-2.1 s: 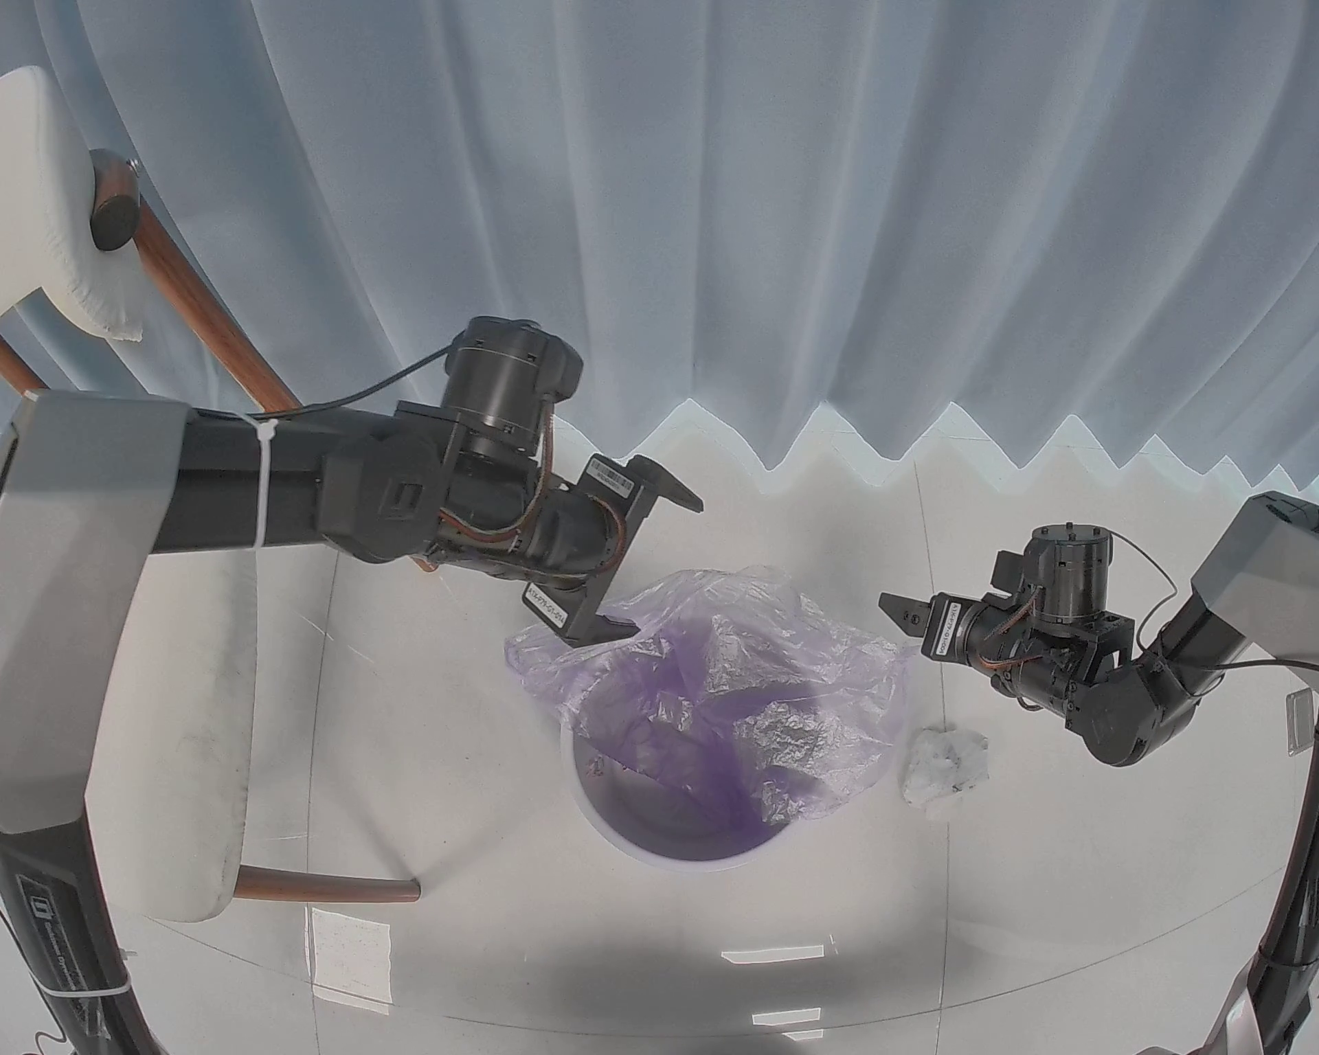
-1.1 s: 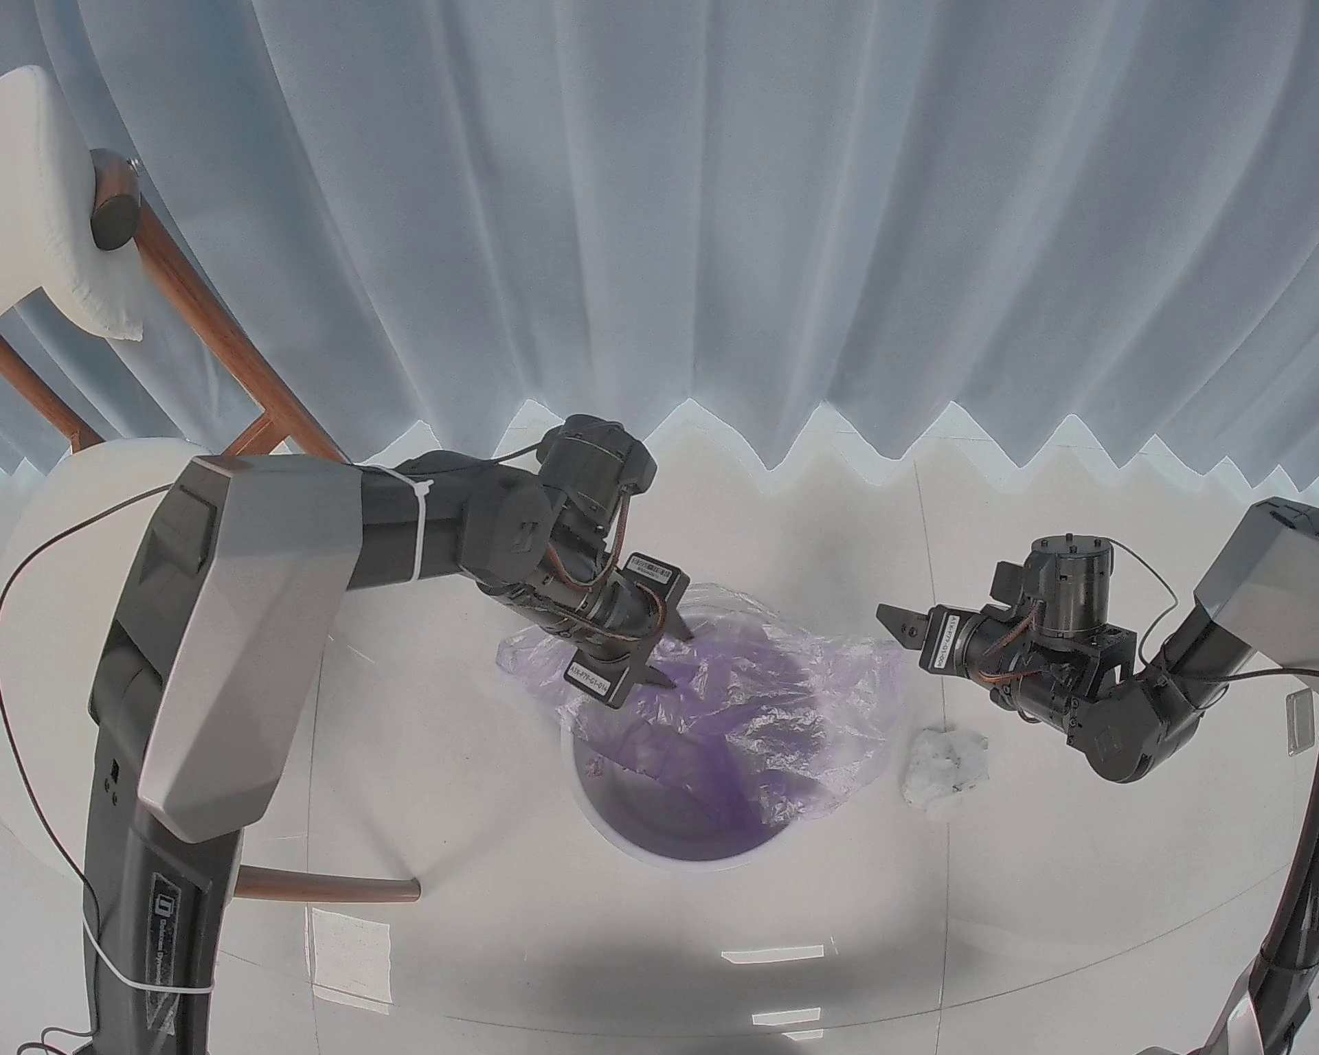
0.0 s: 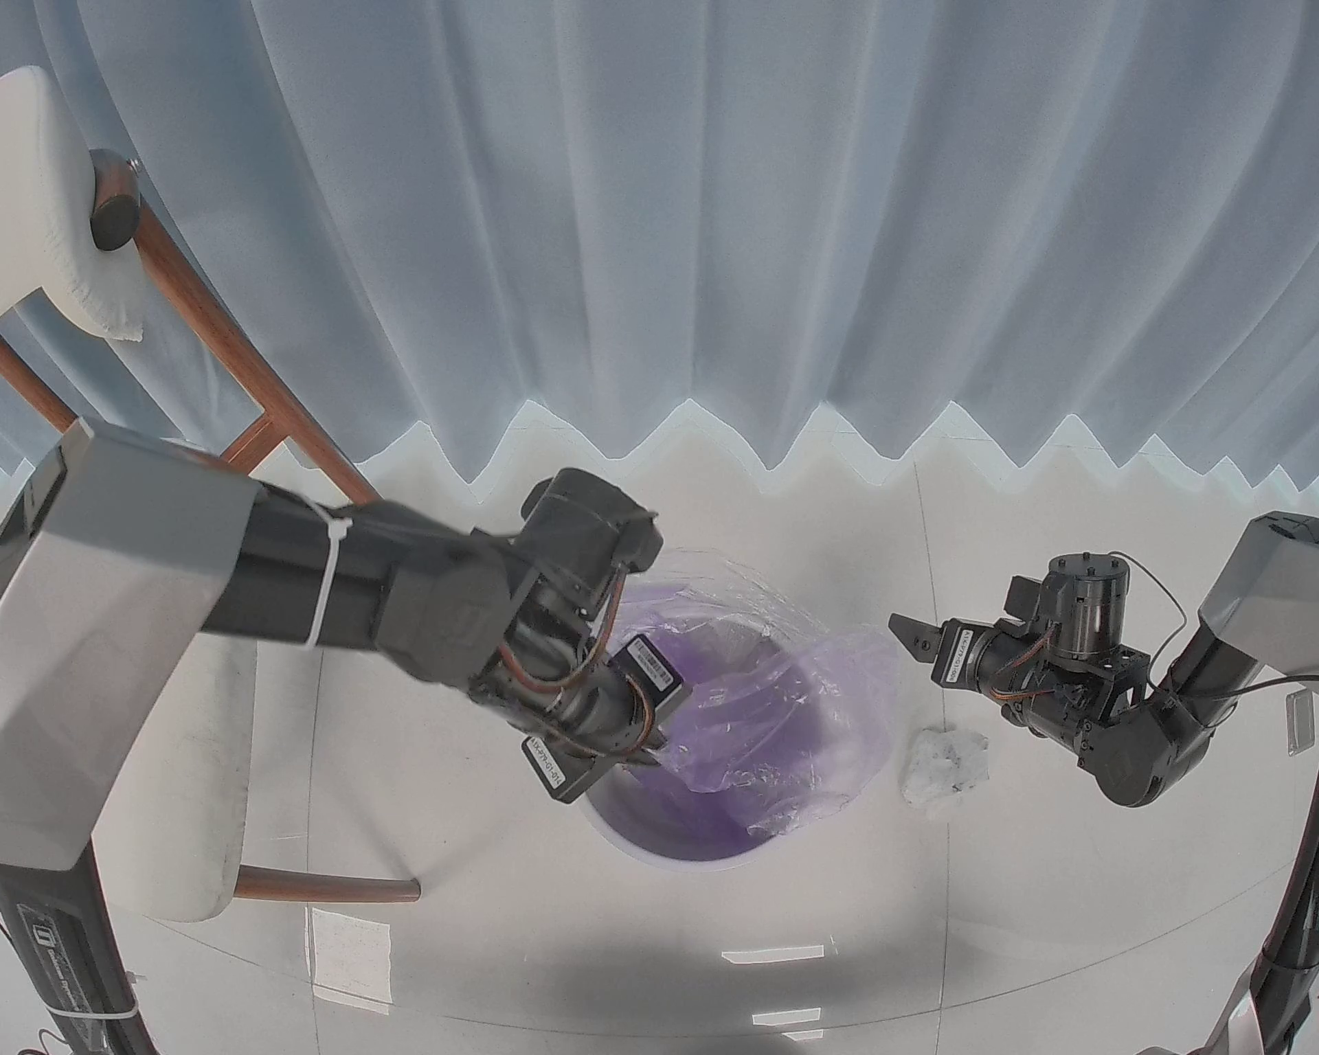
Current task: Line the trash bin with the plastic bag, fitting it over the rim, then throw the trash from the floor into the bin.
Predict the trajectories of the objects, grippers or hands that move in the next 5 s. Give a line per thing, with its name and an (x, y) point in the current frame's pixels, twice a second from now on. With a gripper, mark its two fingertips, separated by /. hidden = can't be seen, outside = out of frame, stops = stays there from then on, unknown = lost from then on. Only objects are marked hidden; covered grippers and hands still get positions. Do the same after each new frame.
purple plastic bag: (728, 703) (721, 713) (711, 713) (706, 724) (703, 728) (703, 729) (701, 729) (699, 732) (697, 730) (698, 733) (707, 752)
robot's left gripper: (663, 753)/(667, 749) (644, 740)/(650, 737) (642, 774)/(648, 774) (645, 844)/(651, 846) (639, 856)/(646, 857) (634, 850)/(641, 852) (606, 871)/(612, 872) (594, 866)/(600, 868) (614, 861)/(620, 862) (616, 866)/(623, 868) (599, 896)/(605, 898)
robot's right gripper: (896, 624)/(974, 634) (890, 630)/(967, 646) (845, 664)/(932, 683) (754, 699)/(861, 709) (726, 747)/(836, 743) (777, 745)/(812, 740) (863, 786)/(869, 785) (855, 748)/(861, 747) (827, 754)/(896, 747) (781, 764)/(877, 754) (849, 830)/(855, 829)

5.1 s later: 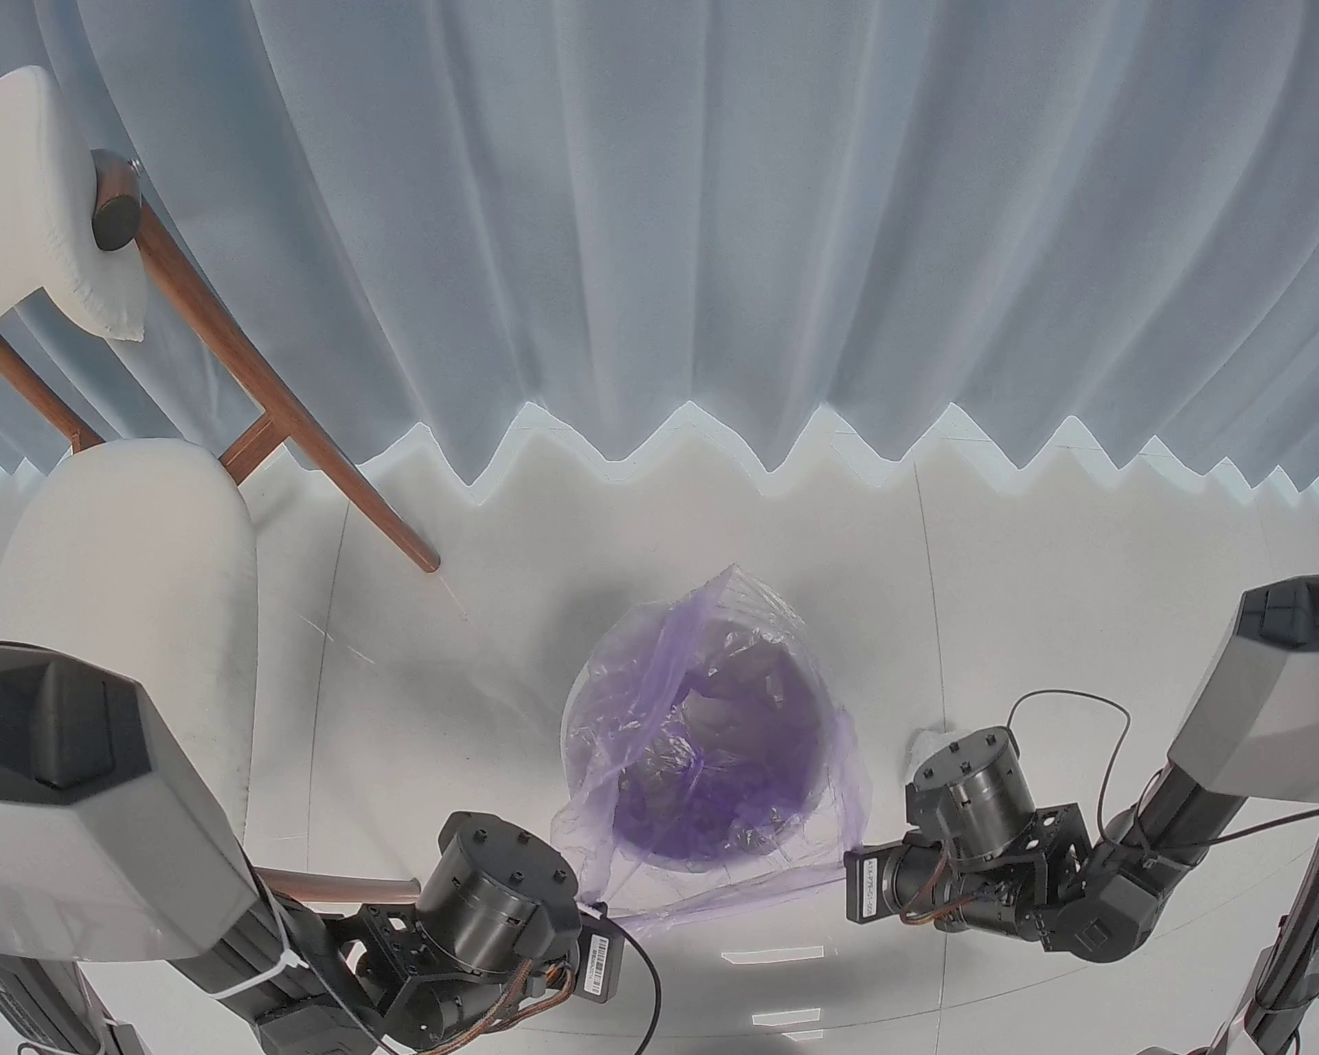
purple plastic bag: (709, 756) (707, 759) (704, 763) (704, 766) (705, 769) (705, 769) (705, 769) (702, 767) (689, 762) (685, 754) (682, 747)
robot's left gripper: (592, 907)/(598, 909) (575, 937)/(580, 939) (536, 925)/(542, 926) (502, 918)/(534, 926) (462, 894)/(573, 921) (504, 815)/(622, 868) (564, 726)/(677, 779) (582, 741)/(662, 783) (530, 708)/(535, 710) (491, 653)/(495, 654) (489, 675)/(494, 676)
robot's right gripper: (855, 855)/(860, 853) (845, 891)/(851, 889) (831, 872)/(837, 871) (818, 877)/(847, 872) (810, 888)/(908, 867) (844, 875)/(943, 854) stops

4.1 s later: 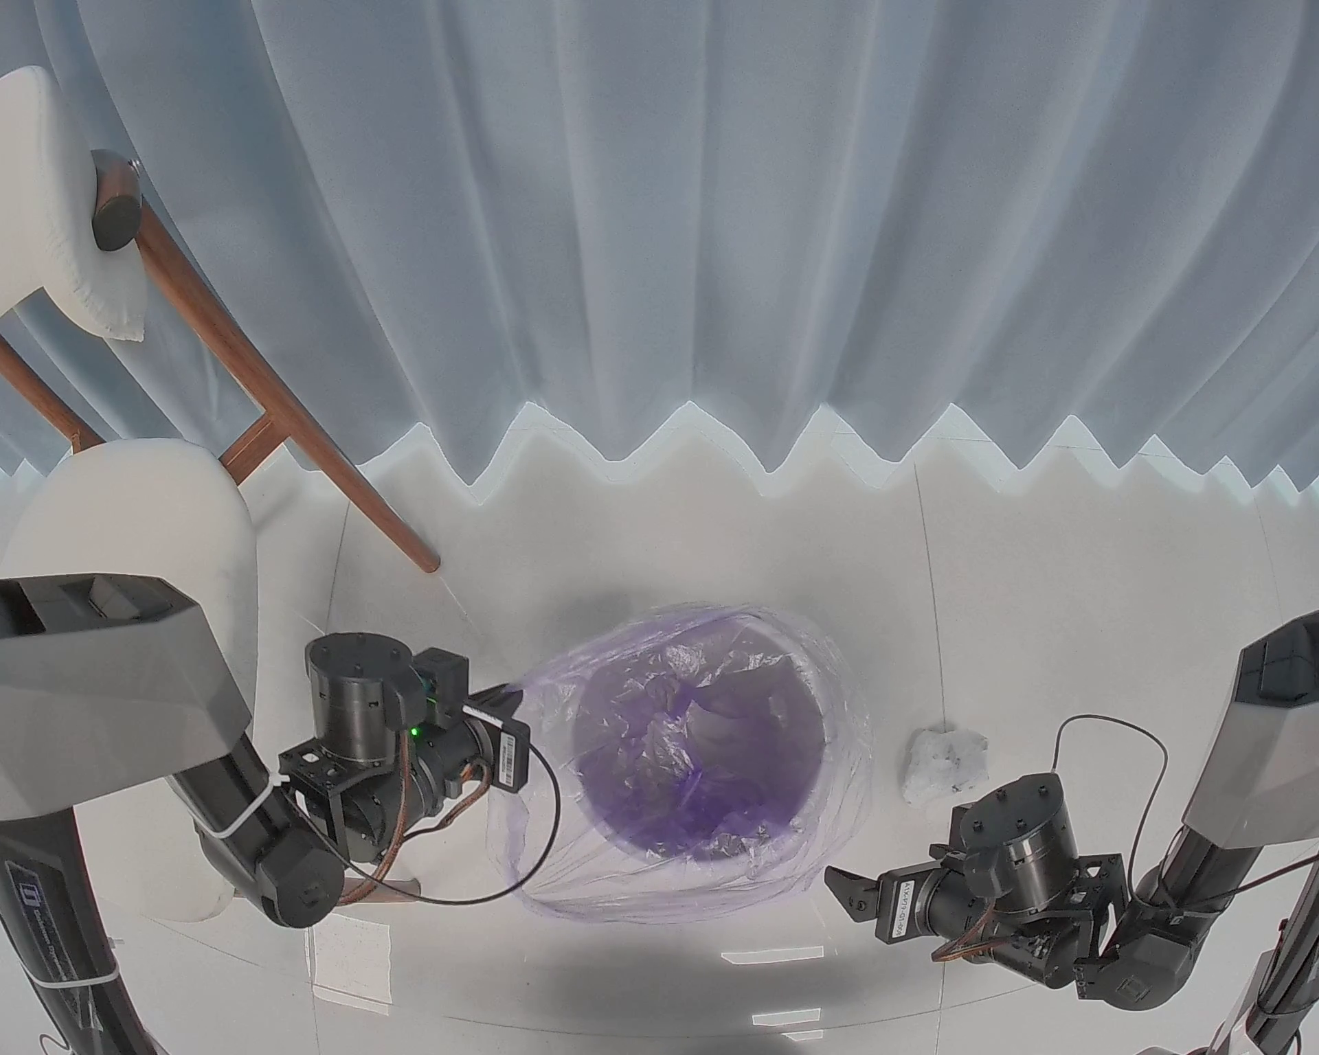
robot's left gripper: (512, 689)/(517, 690) (492, 664)/(497, 665) (489, 665)/(493, 665) (428, 651)/(523, 658) (455, 791)/(558, 817) (467, 873)/(566, 903) (472, 884)/(571, 912) (419, 772)/(531, 796) (260, 661)/(325, 635) (242, 687)/(306, 659) (248, 695)/(313, 668)
robot's right gripper: (836, 876)/(936, 856) (838, 876)/(939, 856) (837, 881)/(938, 860) (829, 887)/(931, 865) (824, 892)/(926, 870) (825, 893)/(928, 872) (827, 896)/(929, 875) (852, 879)/(951, 863) (940, 853)/(1032, 828) (863, 889)/(955, 864) (724, 897)/(827, 869)

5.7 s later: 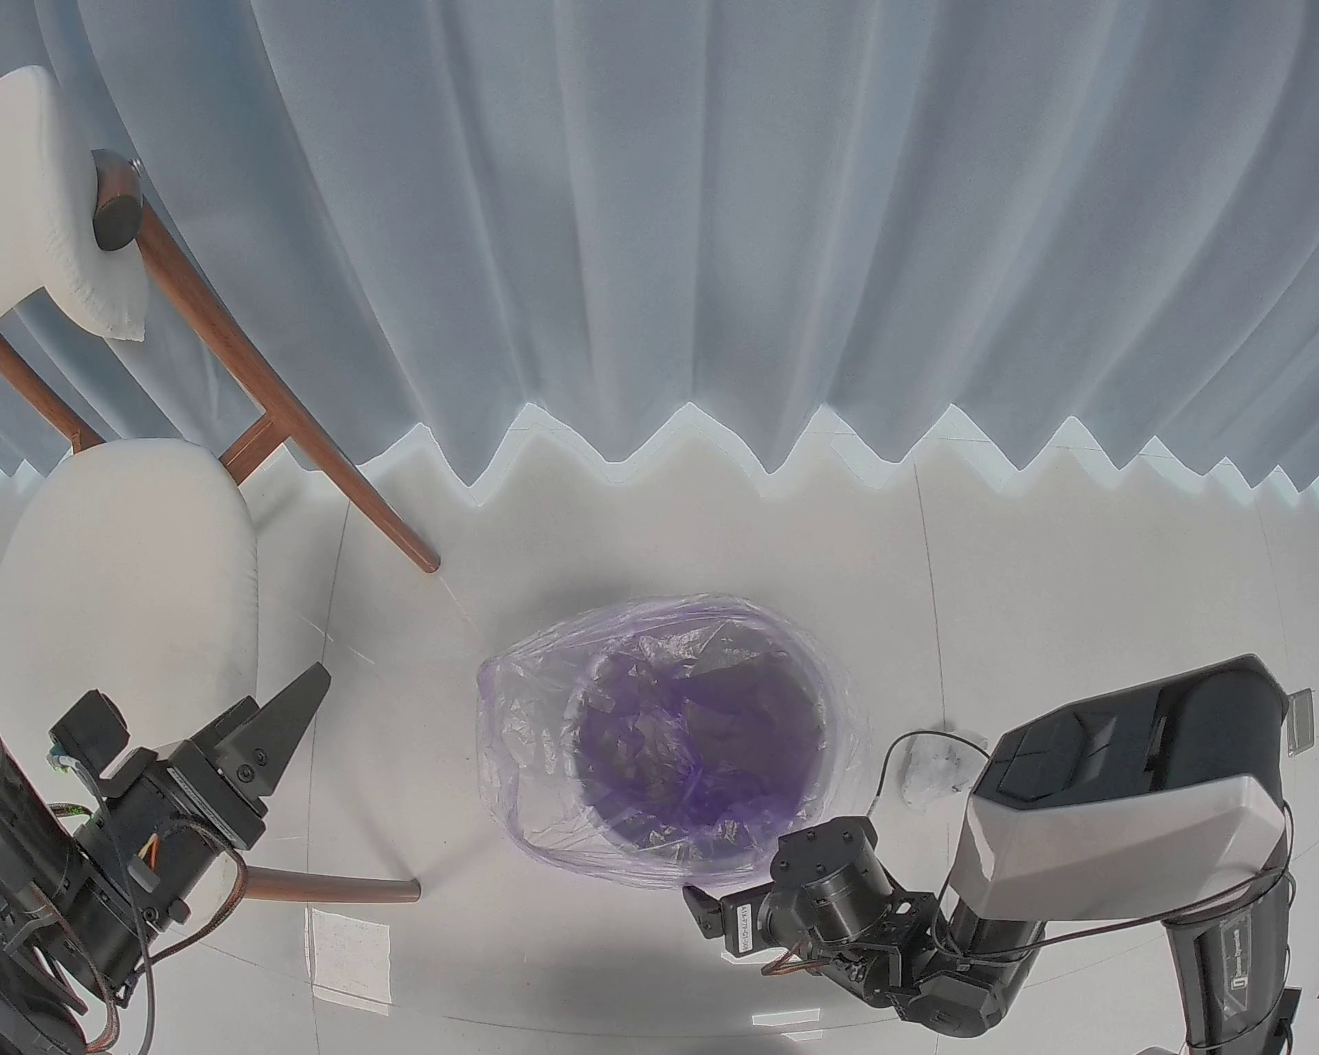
purple plastic bag: (680, 742) (678, 744) (678, 744) (678, 744) (678, 744) (678, 744) (680, 743) (690, 741) (699, 739) (707, 738) (711, 738)
round white trash bin: (697, 738) (697, 738) (697, 738) (697, 738) (697, 738) (697, 738) (699, 737) (711, 732) (722, 728) (732, 725) (738, 723)
robot's left gripper: (252, 702)/(319, 676) (256, 716)/(327, 692) (326, 737)/(388, 729) (397, 627)/(475, 589) (408, 661)/(491, 628) (407, 675)/(489, 645) (405, 674)/(487, 644) (407, 659)/(489, 627) (486, 729)/(582, 720) (458, 681)/(547, 664) (510, 584)/(520, 581)
robot's right gripper: (694, 889)/(794, 860) (703, 910)/(800, 881) (715, 907)/(815, 877) (715, 890)/(821, 906) (661, 827)/(768, 865) (707, 807)/(806, 844) (709, 804)/(776, 828) (776, 819)/(790, 820) (852, 756)/(866, 757) (868, 727)/(882, 729) (879, 731)/(893, 733)

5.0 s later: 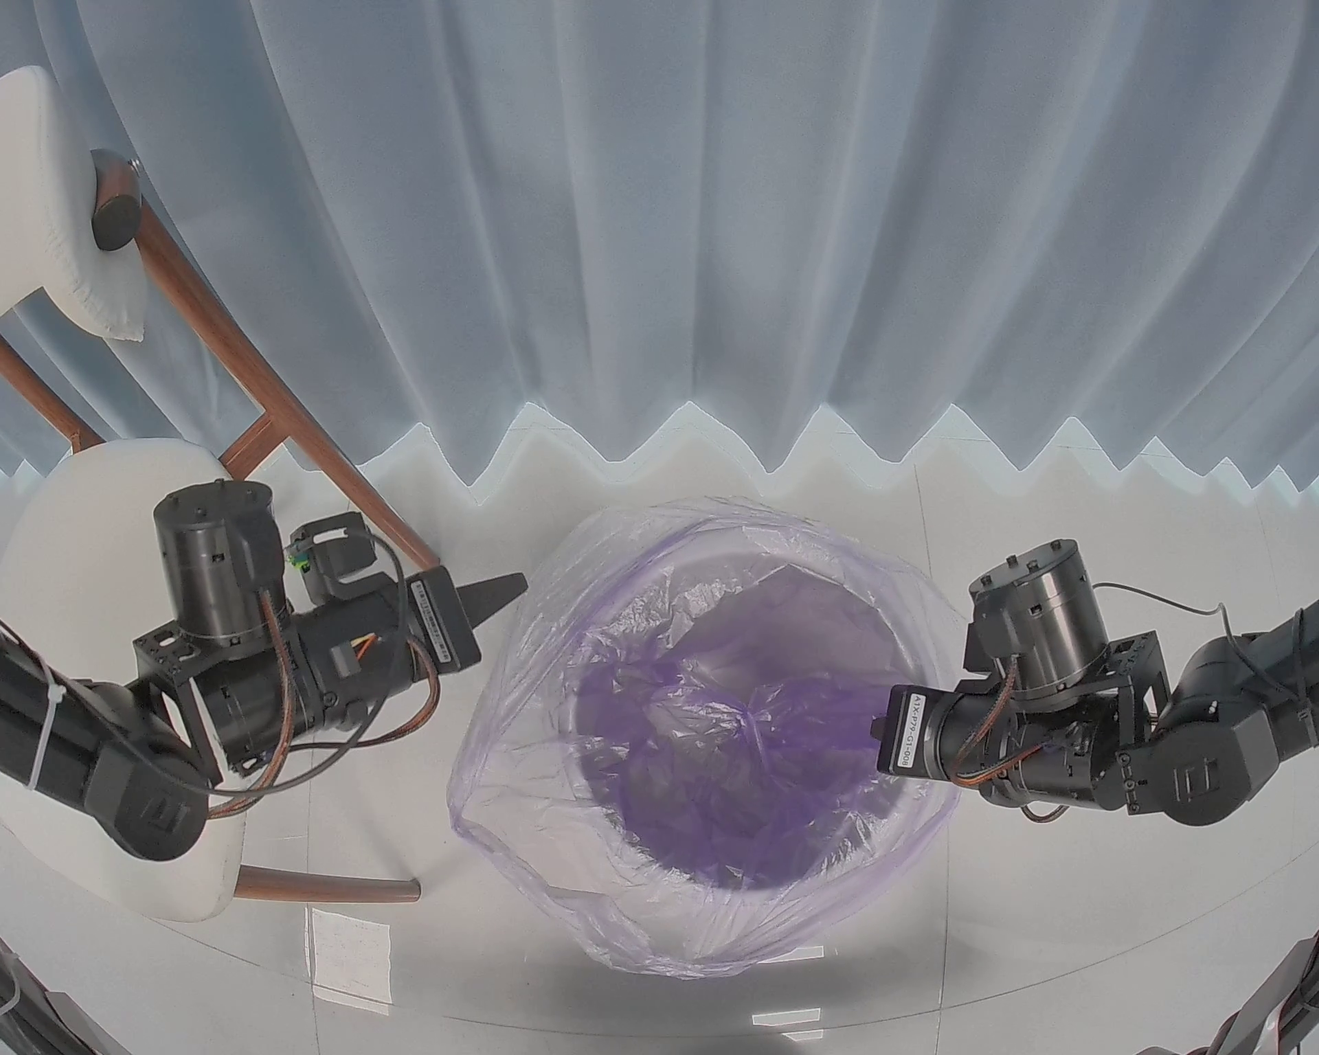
purple plastic bag: (711, 738) (713, 738) (714, 739) (711, 740) (707, 708) (710, 682) (734, 651) (767, 607) stops
round white trash bin: (738, 723) (741, 725) (744, 726) (742, 727) (733, 678) (734, 646) (760, 621) (788, 585) (787, 585) (781, 593) (804, 552)
robot's left gripper: (510, 584)/(520, 581) (508, 569)/(512, 567) (473, 596)/(568, 580) (508, 608)/(583, 596) (519, 527)/(523, 525) (513, 567)/(532, 556) (412, 569)/(492, 519) (517, 711)/(606, 680) (611, 741)/(705, 702) (673, 714)/(683, 708) (653, 821)/(658, 821)
robot's right gripper: (879, 731)/(893, 733) (892, 728)/(906, 730) (888, 730)/(902, 732) (883, 732)/(897, 733) (866, 699)/(879, 702) (866, 675)/(878, 680) (888, 655)/(900, 661) (899, 628)/(910, 636) (899, 629)/(910, 637) (892, 639)/(903, 647) (912, 612)/(922, 621)

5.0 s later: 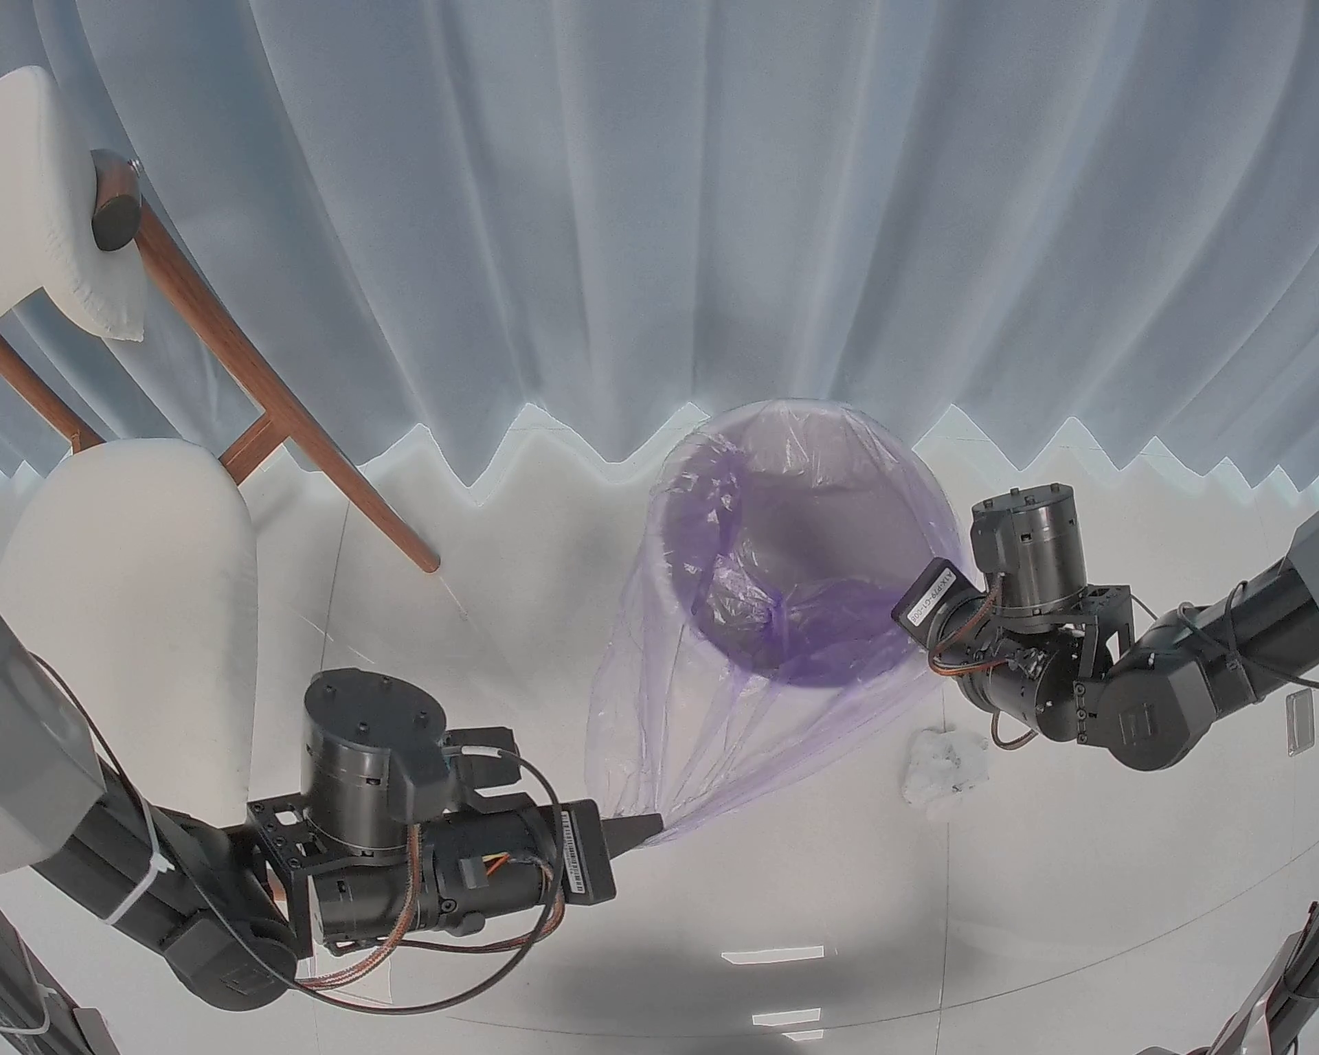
purple plastic bag: (769, 608) (771, 581) (777, 560) (750, 612) (707, 715) (701, 767) (732, 777) (734, 777) (734, 777) (734, 777) (734, 757)
round white trash bin: (804, 552) (810, 521) (806, 534) (775, 565) (709, 680) (695, 744) (730, 767) (725, 767) (725, 767) (725, 767) (725, 747)
robot's left gripper: (653, 821)/(658, 821) (617, 748)/(622, 747) (612, 706)/(634, 700) (515, 758)/(603, 734) (353, 685)/(375, 616) (285, 696)/(299, 638) (281, 695)/(293, 637) (280, 703)/(292, 646) (264, 678)/(282, 626) stops
robot's right gripper: (912, 612)/(922, 621) (913, 597)/(922, 609) (907, 610)/(916, 622) (895, 627)/(906, 637) (836, 660)/(848, 661) (810, 707)/(822, 707) (791, 696)/(855, 697) (797, 689)/(889, 688) (908, 634)/(990, 644) (947, 644)/(1020, 629) (936, 666)/(1005, 655)

